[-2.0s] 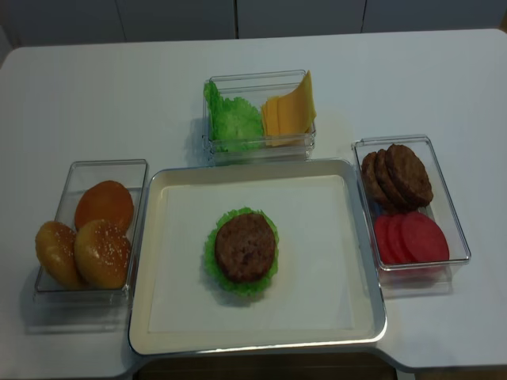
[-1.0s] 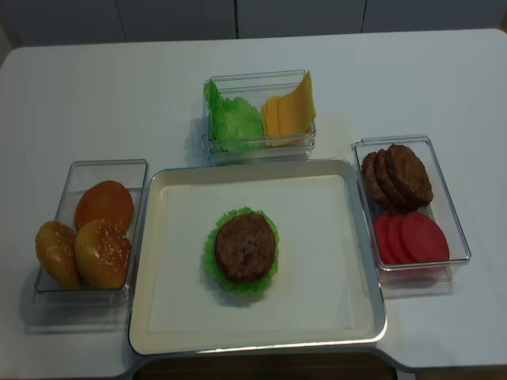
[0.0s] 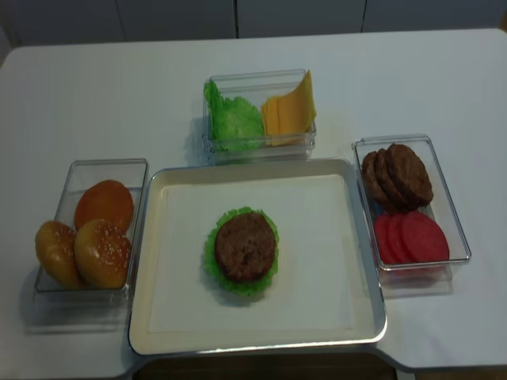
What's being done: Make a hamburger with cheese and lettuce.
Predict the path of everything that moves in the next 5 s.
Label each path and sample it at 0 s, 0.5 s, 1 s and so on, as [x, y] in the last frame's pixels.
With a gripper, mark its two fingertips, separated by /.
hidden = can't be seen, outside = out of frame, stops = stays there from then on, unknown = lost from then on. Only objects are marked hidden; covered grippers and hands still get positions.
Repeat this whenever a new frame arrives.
black robot gripper: outside outside outside [368, 82]/[392, 82] [328, 82]/[350, 81] [309, 92]/[329, 92] [303, 96]/[322, 97] [301, 99]/[320, 99] [300, 99]/[319, 99] [301, 99]/[319, 99] [305, 99]/[318, 99]

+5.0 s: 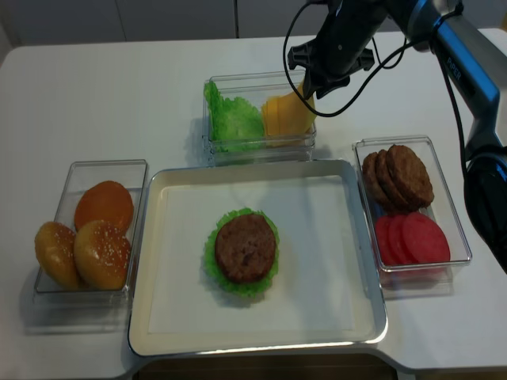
black robot gripper: [305, 99]/[318, 99] [306, 101]/[318, 101] [306, 104]/[317, 103] [307, 104]/[314, 103] [306, 105]/[311, 104] [303, 106]/[309, 105] [303, 101]/[307, 101] [303, 98]/[308, 97] [300, 96]/[310, 96] [298, 101]/[309, 101] [298, 101]/[308, 101]

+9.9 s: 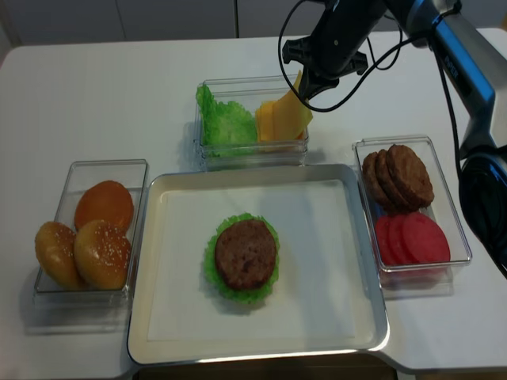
black robot gripper: [302, 101]/[307, 100] [301, 94]/[306, 94] [302, 90]/[307, 90] [299, 82]/[313, 83] [299, 96]/[314, 97] [298, 104]/[314, 105] [298, 109]/[313, 108] [300, 109]/[310, 107] [302, 107]/[310, 106] [302, 101]/[310, 100] [303, 94]/[310, 93]

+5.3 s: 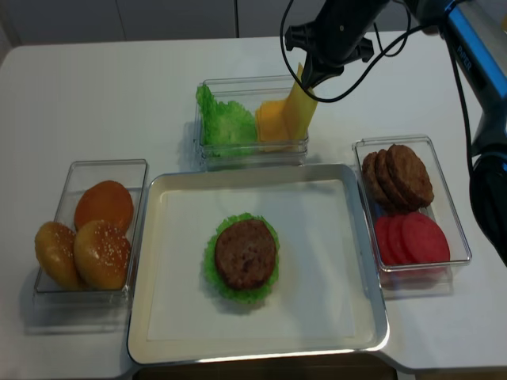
yellow cheese slice: [300, 105] [305, 97] [303, 94] [300, 91] [296, 86] [292, 81] [290, 71] [289, 59] [280, 78] [266, 114] [250, 144]
black robot gripper: [303, 89]/[310, 89] [304, 78]/[311, 78] [301, 74]/[308, 73] [298, 66]/[304, 65] [293, 61]/[300, 60] [288, 56]/[295, 55] [286, 45]/[293, 43] [284, 30]/[291, 28] [273, 48]/[279, 46] [257, 83]/[263, 82] [239, 112]/[245, 112]

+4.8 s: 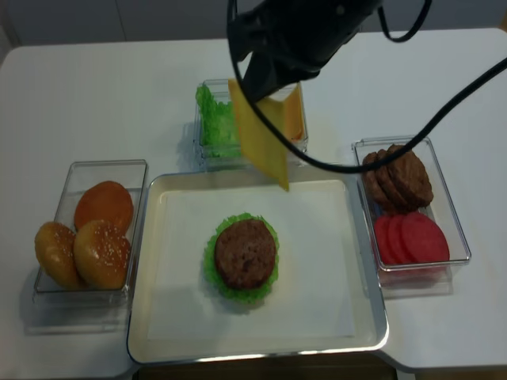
yellow cheese slice: [259, 133] [239, 155] [253, 208] [245, 227] [238, 245] [234, 255] [235, 253] [236, 251] [238, 248] [240, 244] [242, 241]
black robot gripper: [248, 102]/[254, 101] [229, 123]/[235, 123] [242, 180]/[248, 179] [233, 202]/[239, 201] [224, 224]/[231, 223] [221, 235]/[227, 234] [224, 232]/[230, 230] [228, 228]/[233, 227] [232, 224]/[237, 222] [236, 219]/[242, 217] [239, 215]/[245, 214]

